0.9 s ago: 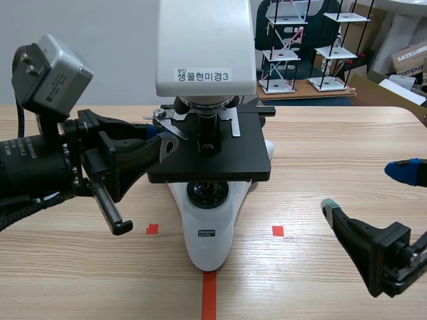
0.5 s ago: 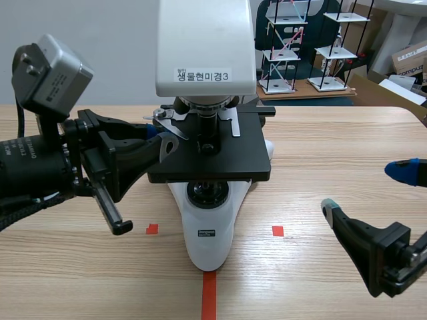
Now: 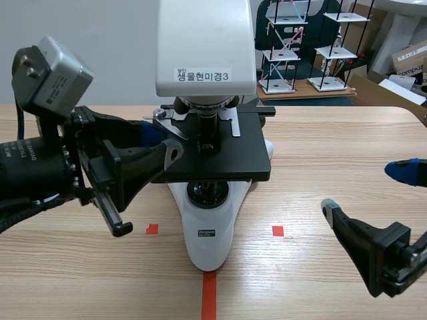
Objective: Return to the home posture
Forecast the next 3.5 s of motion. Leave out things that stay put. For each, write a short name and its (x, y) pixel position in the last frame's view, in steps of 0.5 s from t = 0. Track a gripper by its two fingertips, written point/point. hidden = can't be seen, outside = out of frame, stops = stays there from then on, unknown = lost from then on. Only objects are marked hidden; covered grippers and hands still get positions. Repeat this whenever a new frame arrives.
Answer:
robot's left gripper: (163, 138)/(173, 149) (79, 140)/(125, 179) (39, 132)/(93, 191) stops

